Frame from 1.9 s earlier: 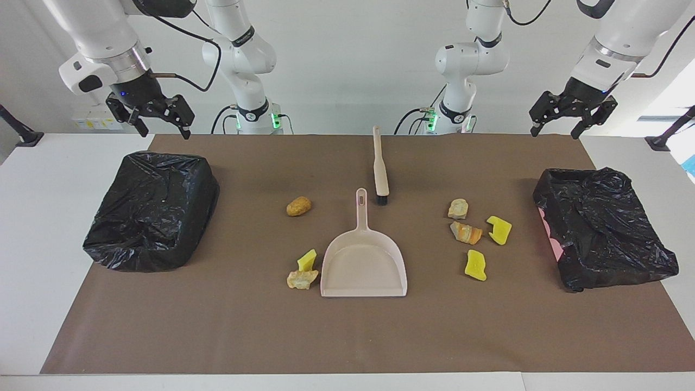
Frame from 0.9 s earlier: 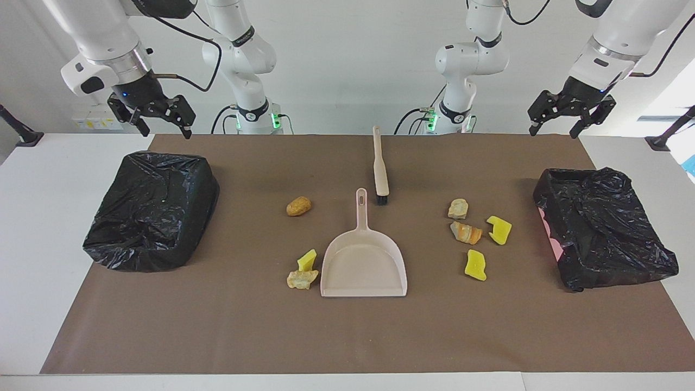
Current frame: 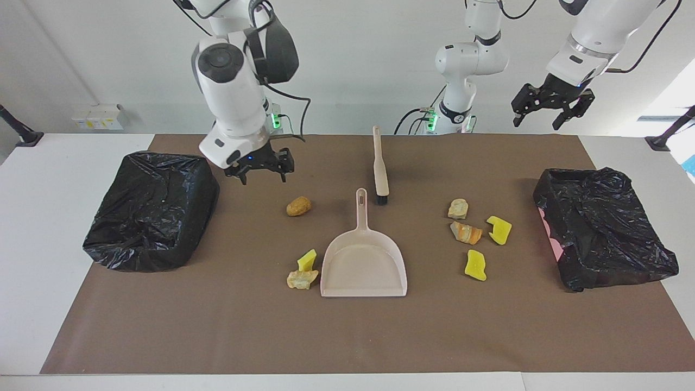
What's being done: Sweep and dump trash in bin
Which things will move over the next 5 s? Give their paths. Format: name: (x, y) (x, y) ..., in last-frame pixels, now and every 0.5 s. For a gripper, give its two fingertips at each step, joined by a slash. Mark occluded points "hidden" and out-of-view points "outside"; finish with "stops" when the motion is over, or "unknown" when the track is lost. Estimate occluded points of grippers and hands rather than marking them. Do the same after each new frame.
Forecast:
beige dustpan: (364, 258) (364, 258) (364, 258) (364, 258) (364, 258) (362, 256) (330, 248) (316, 245) (302, 239) (298, 223) (300, 214)
robot's left gripper: (518, 124)/(554, 127) (518, 124)/(554, 127) (517, 124)/(554, 127) (517, 124)/(553, 127) (517, 124)/(553, 127) (512, 124)/(548, 127) (470, 124)/(504, 128) (406, 137)/(436, 139) (373, 147)/(399, 148) (367, 150)/(392, 151) (371, 148)/(386, 148)
robot's right gripper: (271, 194)/(306, 192) (317, 211)/(349, 212) (334, 219)/(362, 220) (345, 217)/(372, 217) (353, 215)/(367, 214) (353, 211)/(363, 211) (318, 196)/(329, 196) (280, 198)/(291, 194) (254, 203)/(263, 196) (249, 198)/(256, 190) (253, 197)/(258, 188)

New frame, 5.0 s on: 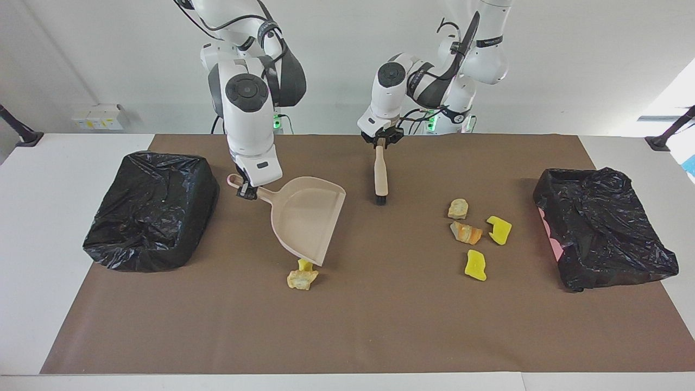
beige dustpan: (301, 214) (305, 213) (320, 217) (338, 224) (346, 228) (347, 228) (350, 228) stops
beige hand brush with black bristles: (380, 169) (392, 163) (434, 170) (499, 191) (523, 211) (496, 210) (449, 206) (411, 201) (398, 197) (422, 206) (477, 223)
small beige bread piece: (458, 209) (458, 209) (458, 209) (458, 209) (458, 209) (455, 209) (433, 208) (399, 204) (384, 204) (372, 205) (372, 205)
orange-striped bread piece: (466, 232) (466, 232) (466, 232) (466, 232) (466, 232) (458, 232) (419, 232) (388, 232) (367, 243) stops
notched yellow sponge piece: (500, 229) (500, 229) (500, 229) (500, 229) (500, 229) (484, 230) (437, 226) (402, 217) (365, 222) (351, 235) (351, 235)
robot's left gripper: (373, 148)/(385, 148) (385, 138)/(393, 138) (447, 143)/(455, 143) (504, 166)/(512, 166) (514, 187)/(522, 187) (484, 182)/(492, 181) (438, 180)/(446, 180) (401, 174)/(408, 174) (383, 172)/(391, 173) (412, 173)/(420, 173) (482, 196)/(491, 196)
robot's right gripper: (253, 197)/(258, 188) (257, 198)/(261, 189) (283, 209)/(286, 200) (304, 220)/(305, 211) (305, 221)/(306, 212) (305, 221)/(307, 212) (308, 220)/(309, 212) stops

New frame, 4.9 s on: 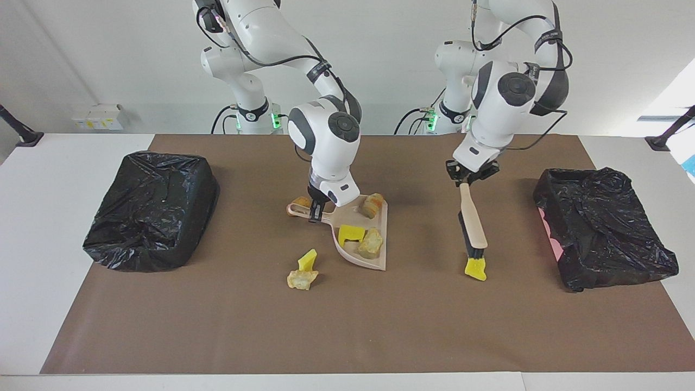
beige dustpan: (354, 228) (354, 228) (354, 228) (354, 228) (354, 228) (348, 231) (330, 228) (298, 219) (252, 206) (192, 192) (130, 179)
beige hand brush with black bristles: (470, 216) (500, 248) (491, 256) (427, 228) (381, 203) (380, 195) (393, 175) (383, 163) (368, 165) (369, 169) (372, 173)
small beige bread piece: (372, 205) (372, 205) (372, 205) (370, 204) (359, 203) (351, 205) (344, 208) (319, 201) (275, 187) (215, 174) (156, 162)
orange-striped bread piece: (370, 243) (370, 243) (370, 243) (370, 243) (365, 243) (357, 247) (343, 246) (313, 236) (269, 223) (209, 210) (147, 198)
notched yellow sponge piece: (351, 235) (351, 235) (351, 235) (351, 235) (348, 233) (341, 234) (322, 233) (290, 225) (246, 215) (186, 203) (124, 188)
curved yellow sponge piece: (476, 265) (476, 265) (460, 257) (413, 234) (367, 212) (365, 215) (360, 221) (334, 213) (289, 199) (228, 186) (168, 178)
robot's left gripper: (468, 188)/(477, 188) (504, 230)/(513, 231) (467, 221)/(475, 222) (400, 188)/(408, 188) (375, 174)/(382, 175) (374, 168)/(381, 168) (387, 142)/(395, 142) (376, 136)/(383, 136) (357, 143)/(364, 142) (361, 148)/(368, 148) (364, 151)/(371, 151)
robot's right gripper: (312, 222)/(313, 213) (312, 222)/(313, 213) (312, 221)/(313, 213) (312, 221)/(313, 213) (312, 221)/(313, 213) (307, 222)/(309, 213) (286, 220)/(288, 212) (250, 216)/(252, 206) (202, 212)/(204, 202) (132, 202)/(133, 192) (56, 177)/(59, 167)

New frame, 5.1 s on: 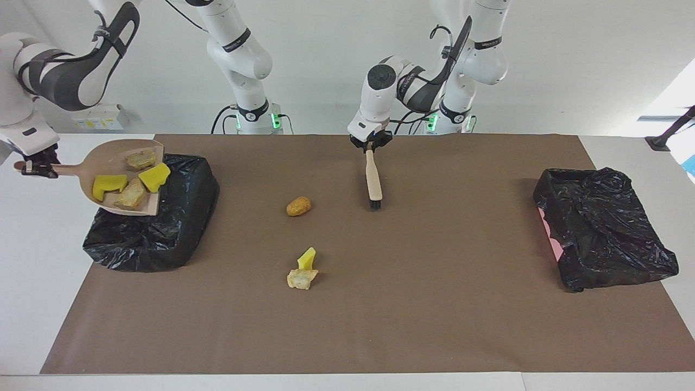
beige dustpan: (115, 176) (112, 178) (98, 170) (110, 161) (106, 154) (99, 149) (179, 184) (228, 236) (242, 246) (300, 261) (349, 274)
small beige bread piece: (142, 159) (163, 179) (179, 192) (183, 192) (187, 187) (187, 184) hidden hidden hidden (182, 177) (182, 177)
orange-striped bread piece: (131, 194) (138, 203) (143, 208) (157, 208) (156, 205) (152, 202) stops
notched yellow sponge piece: (109, 185) (118, 192) (116, 189) (132, 185) (152, 185) (150, 188) (145, 184) stops
curved yellow sponge piece: (154, 176) (168, 192) (176, 201) (177, 197) (177, 193) (173, 189) hidden (163, 179) stops
robot's left gripper: (364, 152)/(371, 152) (360, 153)/(381, 153) (381, 167)/(409, 166) (433, 165)/(463, 165) (495, 156)/(527, 157) (517, 133)/(555, 135) (517, 132)/(554, 133) stops
robot's right gripper: (50, 176)/(53, 166) (61, 181)/(63, 170) (24, 147)/(28, 136) (59, 148)/(62, 137) (24, 120)/(29, 109) (59, 133)/(66, 124) (125, 162)/(133, 154) (187, 199)/(196, 193) (245, 209)/(256, 207) (295, 210)/(306, 210) (343, 228)/(353, 227)

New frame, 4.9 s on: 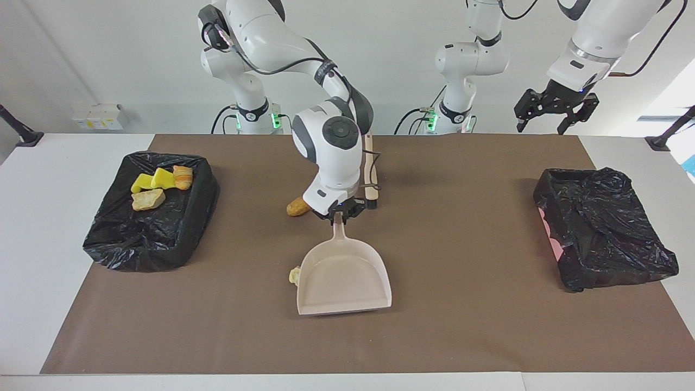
beige dustpan: (343, 274) (367, 277) (368, 274) stops
beige hand brush with black bristles: (370, 173) (370, 173) (370, 173) (370, 173) (370, 173) (370, 173) (370, 173) (370, 173) (368, 172) (347, 167) (310, 174)
robot's left gripper: (522, 130)/(559, 132) (522, 130)/(559, 132) (522, 130)/(559, 132) (520, 127)/(557, 129) (518, 128)/(556, 130) (498, 161)/(535, 162) (437, 186)/(472, 189) (368, 206)/(399, 209) (348, 213)/(378, 217) (350, 218)/(375, 221) (364, 220)/(374, 222)
robot's right gripper: (333, 224)/(344, 223) (357, 227)/(368, 227) (359, 224)/(375, 225) (351, 213)/(381, 214) (361, 170)/(389, 172) (359, 152)/(385, 153) (356, 147)/(379, 149) (363, 148)/(375, 149) (361, 148)/(368, 149) (335, 136)/(342, 137) (302, 150)/(310, 153)

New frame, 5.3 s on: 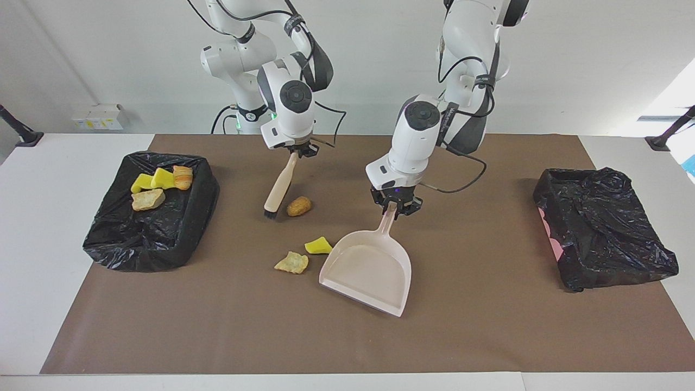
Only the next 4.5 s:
beige dustpan: (370, 265) (392, 229) (391, 216) (389, 212) (389, 210) (391, 211) (393, 216) stops
beige hand brush with black bristles: (281, 184) (283, 199) (314, 211) (344, 208) (341, 202) (305, 205) (264, 225) (274, 240) (313, 238) (356, 223)
brown potato: (299, 206) (300, 207) (326, 209) (357, 199) (368, 192) (367, 195) (366, 201) stops
small yellow sponge wedge: (319, 247) (319, 247) (338, 247) (359, 247) (361, 246) (354, 244) (354, 244) (354, 244) (354, 244) (381, 240)
pale yellowish bread chunk: (292, 263) (292, 263) (292, 263) (292, 263) (292, 263) (292, 263) (292, 263) (301, 258) (329, 242) (362, 233)
robot's left gripper: (385, 213)/(395, 218) (435, 193)/(442, 202) (436, 190)/(440, 199) stops
robot's right gripper: (293, 153)/(301, 156) (295, 170)/(302, 173) (311, 184)/(319, 185) (338, 178)/(346, 177) (345, 170)/(353, 169) (299, 171)/(307, 171) (254, 190)/(262, 190) (264, 212)/(272, 211) (295, 208)/(303, 206) (338, 200)/(346, 197)

